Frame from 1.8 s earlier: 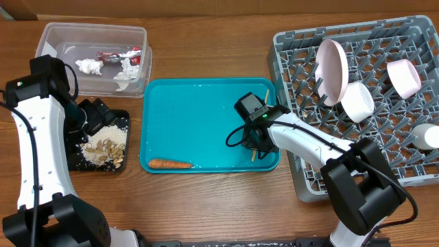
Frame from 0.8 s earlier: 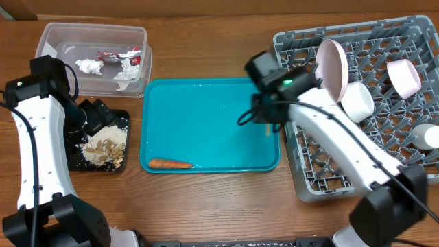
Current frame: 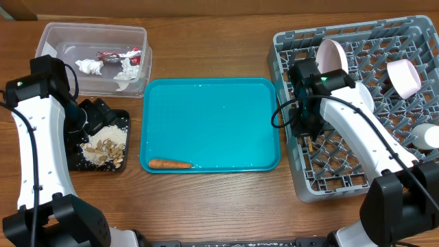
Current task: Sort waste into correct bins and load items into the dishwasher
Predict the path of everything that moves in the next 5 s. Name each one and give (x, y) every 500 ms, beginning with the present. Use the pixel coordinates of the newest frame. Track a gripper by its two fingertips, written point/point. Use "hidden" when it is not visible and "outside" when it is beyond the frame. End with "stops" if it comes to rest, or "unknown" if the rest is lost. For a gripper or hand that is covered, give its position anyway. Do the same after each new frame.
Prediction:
orange carrot: (170, 164) (170, 164) (170, 164) (170, 164) (171, 163) (172, 161) (173, 159) (174, 156) (167, 149) (155, 139) (100, 137)
robot's left gripper: (84, 150)/(113, 124) (98, 146)/(128, 122) (142, 150)/(170, 129) (156, 162)/(182, 140) (159, 172)/(181, 148) (162, 170)/(182, 145) (164, 165)/(183, 141) (166, 163)/(179, 147) (171, 157)/(175, 152) (152, 139)/(156, 135) (93, 130)/(97, 125)
robot's right gripper: (309, 132)/(310, 132) (297, 117)/(319, 115) (316, 109)/(349, 112) (323, 112)/(359, 118) stops

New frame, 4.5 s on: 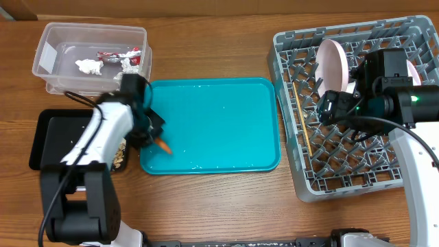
orange carrot: (155, 139) (100, 137) (65, 139) (66, 145) stops
robot's left gripper: (152, 139)/(156, 135) (93, 130)/(97, 125) (50, 137)/(53, 132) (65, 149)/(68, 145) (55, 153)/(70, 135) (81, 110)/(109, 93) (123, 136)/(158, 131) (112, 135)/(151, 129) (102, 157)/(144, 151) stops
robot's right gripper: (321, 113)/(357, 120) (321, 113)/(357, 120) (321, 115)/(358, 122) (321, 115)/(358, 122) (320, 113)/(358, 120) (306, 80)/(340, 85) (293, 111)/(324, 114) (309, 113)/(345, 114) (334, 142)/(376, 143) stops

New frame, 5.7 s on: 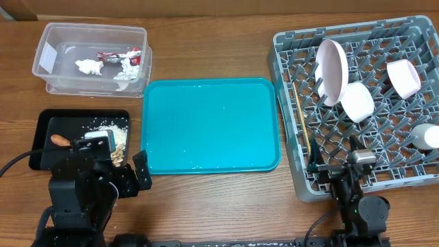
robot's left gripper: (104, 160)/(145, 153) (104, 160)/(145, 153) (104, 160)/(145, 153) (103, 164)/(144, 157) (112, 141)/(149, 138) (120, 146)/(156, 144) stops

